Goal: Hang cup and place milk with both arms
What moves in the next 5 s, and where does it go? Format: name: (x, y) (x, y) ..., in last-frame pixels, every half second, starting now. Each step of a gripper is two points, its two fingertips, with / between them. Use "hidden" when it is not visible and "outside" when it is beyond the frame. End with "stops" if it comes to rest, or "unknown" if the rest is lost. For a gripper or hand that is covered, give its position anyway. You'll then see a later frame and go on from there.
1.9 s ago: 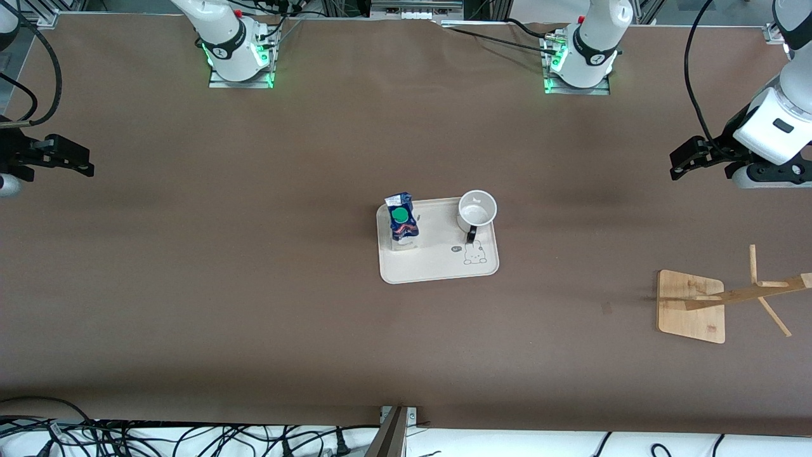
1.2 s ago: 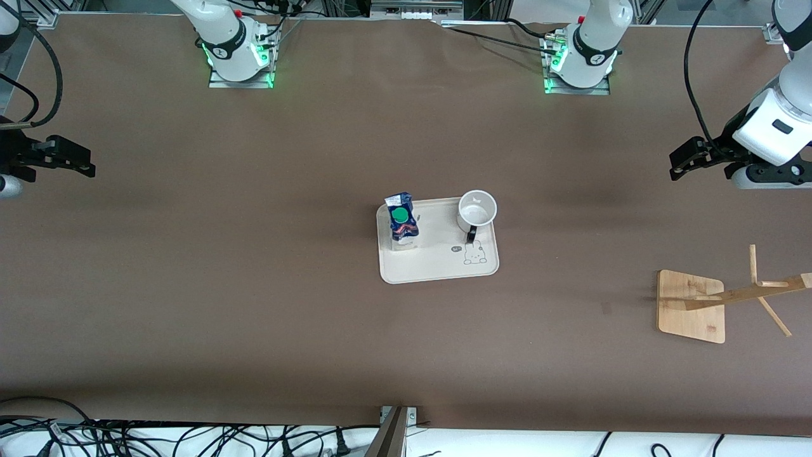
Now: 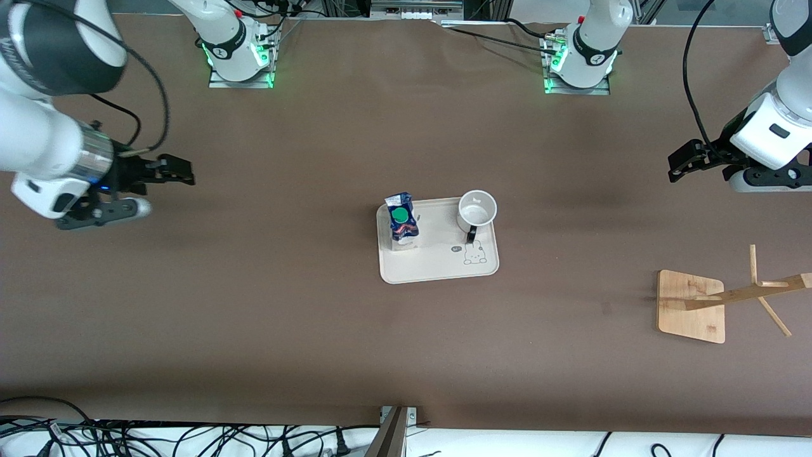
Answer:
robot's left gripper: (672, 178)/(722, 176) (672, 178)/(722, 177) (672, 178)/(722, 177) (672, 178)/(722, 177) (672, 178)/(722, 177) (672, 178)/(722, 177) (672, 178)/(722, 177) (670, 180)/(719, 179) (666, 185)/(716, 184) (665, 189)/(715, 188) (635, 207)/(681, 209)
robot's right gripper: (147, 190)/(191, 181) (209, 203)/(250, 192) (268, 204)/(309, 199) (325, 211)/(366, 210) (351, 223)/(390, 223) (380, 219)/(419, 219) (387, 218)/(425, 218) (385, 218)/(423, 218) (384, 216)/(420, 217) (394, 217)/(411, 217) (391, 213)/(409, 213)

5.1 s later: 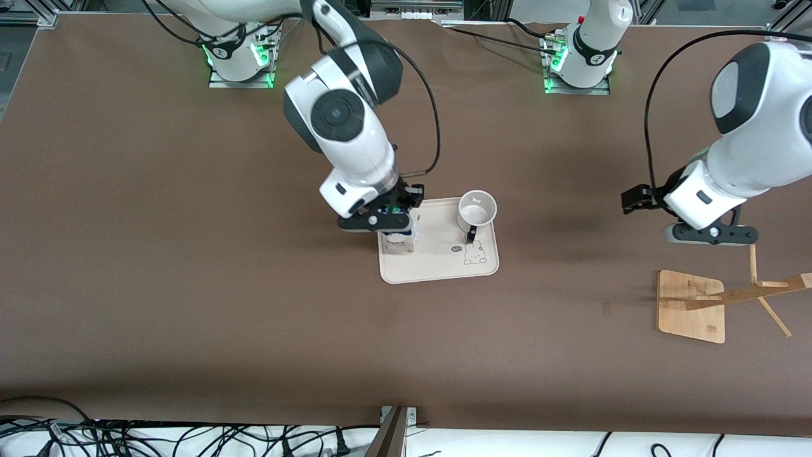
blue and white milk carton: (397, 225) (321, 213) (252, 202) (210, 196) (210, 197) (208, 196) (214, 200) stops
white smiley mug with black handle: (477, 212) (477, 212) (477, 212) (477, 212) (477, 212) (477, 212) (477, 212) hidden (658, 230) (690, 223) (721, 225)
robot's left gripper: (627, 209)/(673, 211) (571, 183)/(615, 192) (492, 183)/(529, 195) (443, 185)/(477, 195) (442, 184)/(474, 194) (444, 192)/(472, 201) (460, 202)/(465, 204) (503, 221)/(506, 221) (613, 236)/(616, 236) (688, 203)/(692, 204) (708, 205)/(711, 206)
robot's right gripper: (388, 210)/(406, 210) (298, 195)/(319, 194) (202, 188)/(222, 187) (182, 190)/(201, 187) (191, 191)/(209, 187) (184, 192)/(201, 188) (193, 194)/(210, 190) (189, 196)/(214, 190) (166, 206)/(204, 197) (86, 190)/(135, 181) (33, 174)/(91, 167)

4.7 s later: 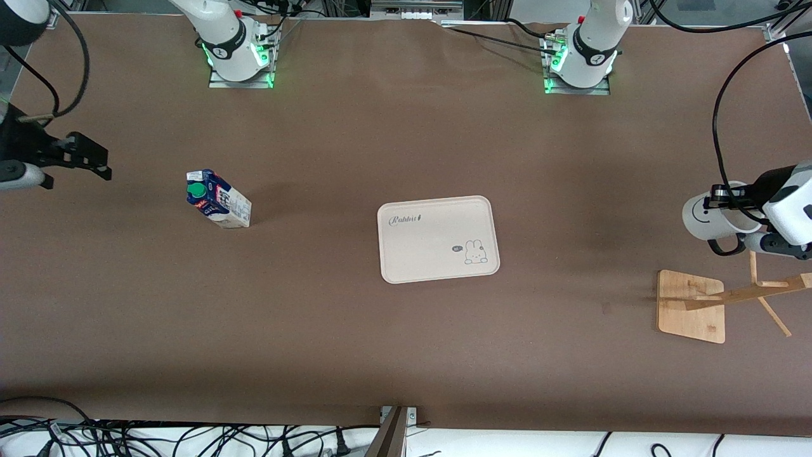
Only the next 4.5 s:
white smiley mug with black handle: (716, 218) (725, 230) (735, 242) (745, 258) (757, 287) (767, 313) (755, 299) (743, 285) stops
robot's left gripper: (706, 203)/(709, 204) (711, 216)/(714, 217) (718, 231)/(722, 232) (733, 232)/(737, 233) (745, 231)/(748, 232) (737, 227)/(767, 234) (709, 213)/(758, 226) (683, 189)/(733, 203) (656, 169)/(706, 180) (652, 166)/(701, 173)
robot's right gripper: (54, 184)/(108, 176) (35, 171)/(91, 165) (23, 145)/(80, 139) (28, 144)/(86, 140) (45, 152)/(99, 146) stops

